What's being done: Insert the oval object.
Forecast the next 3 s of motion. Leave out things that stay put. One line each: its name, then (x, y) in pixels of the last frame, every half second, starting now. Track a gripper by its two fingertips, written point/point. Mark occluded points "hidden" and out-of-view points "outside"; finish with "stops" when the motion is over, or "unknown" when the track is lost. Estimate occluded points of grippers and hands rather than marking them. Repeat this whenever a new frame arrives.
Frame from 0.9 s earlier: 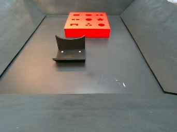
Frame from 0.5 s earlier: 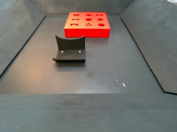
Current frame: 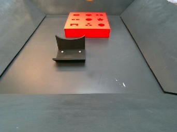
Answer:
yellow oval peg: (89, 0) (89, 2) (87, 4) (88, 6) (89, 7) (89, 9) (89, 13)
robot gripper: outside outside outside (85, 3)/(93, 2) (86, 4)/(93, 4) (85, 6)/(93, 6) (85, 11)/(92, 11)

